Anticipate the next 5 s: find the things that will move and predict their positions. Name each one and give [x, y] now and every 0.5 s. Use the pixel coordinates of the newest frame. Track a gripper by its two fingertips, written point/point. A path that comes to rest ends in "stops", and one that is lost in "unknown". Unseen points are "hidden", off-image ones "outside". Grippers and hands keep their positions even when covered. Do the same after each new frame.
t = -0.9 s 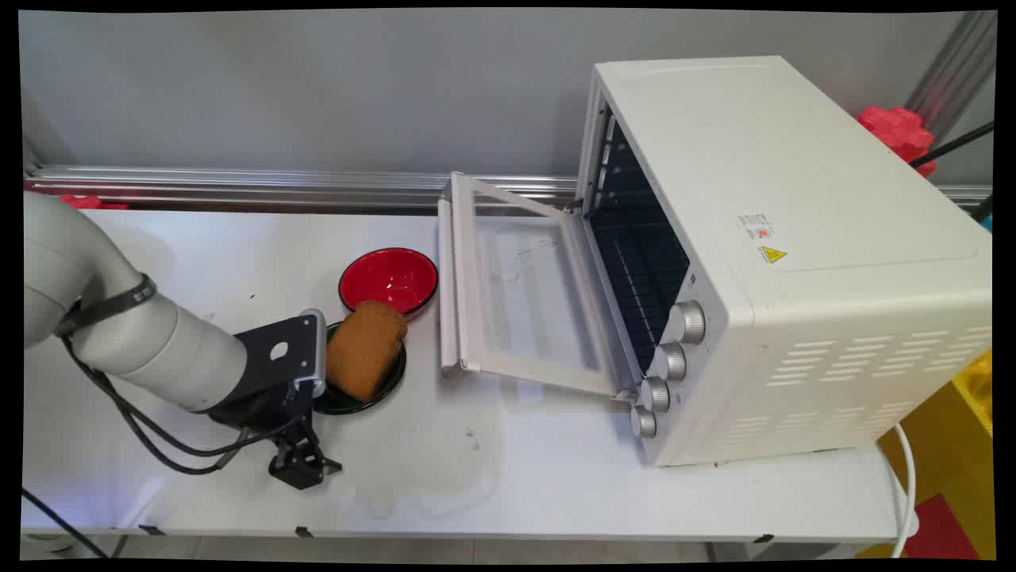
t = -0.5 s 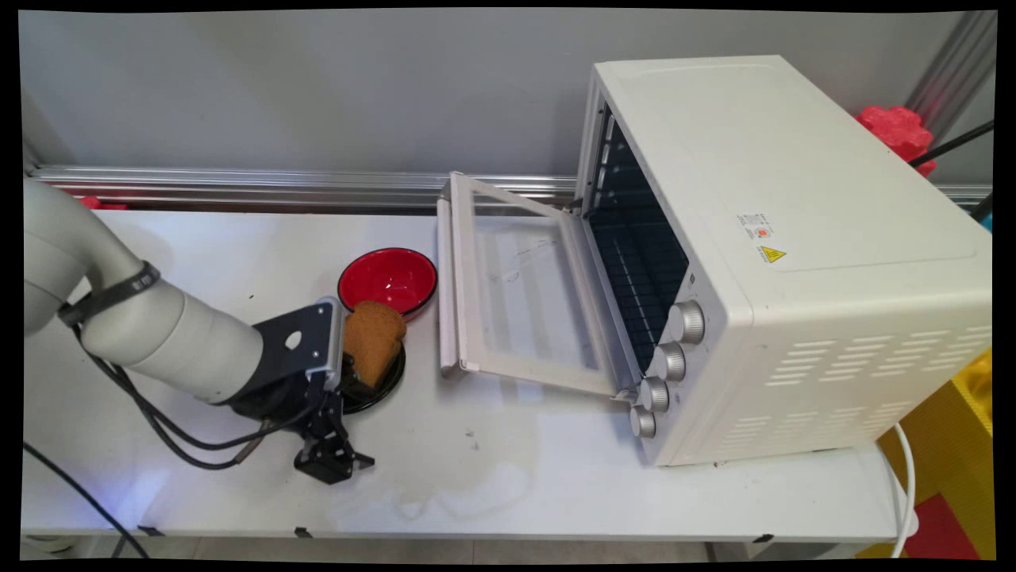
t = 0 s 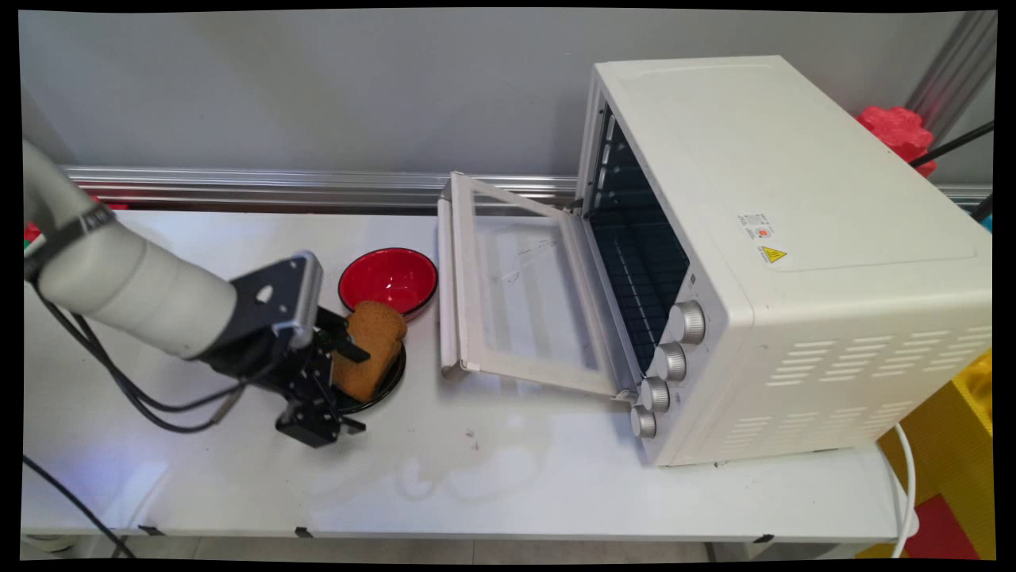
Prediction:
black two-finger gripper: [364, 427]/[367, 357] [350, 377]/[358, 310] [349, 321]/[357, 261] [360, 290]/[364, 239] [371, 276]/[376, 232] [379, 271]/[384, 249] [389, 271]/[394, 263] [411, 284]/[416, 276] [434, 295]/[437, 287] [444, 295]/[448, 287] [452, 276]/[455, 269]

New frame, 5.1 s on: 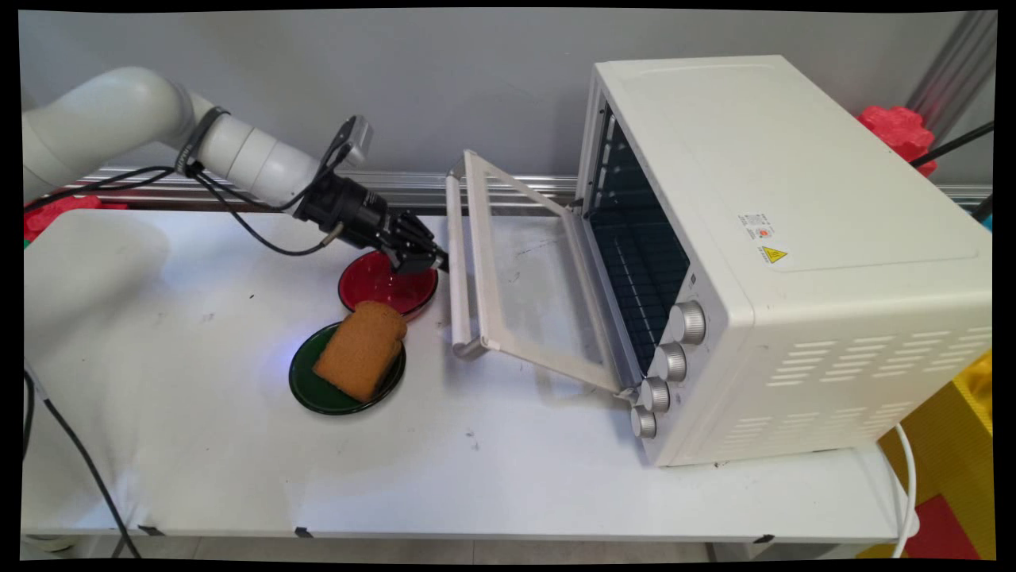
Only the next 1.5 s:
white oven door with glass window: [533, 275] [545, 264] [559, 257] [588, 245]
black two-finger gripper: [454, 270]/[457, 262] [470, 248]/[474, 240] [487, 234]/[490, 226] [503, 223]/[508, 214]

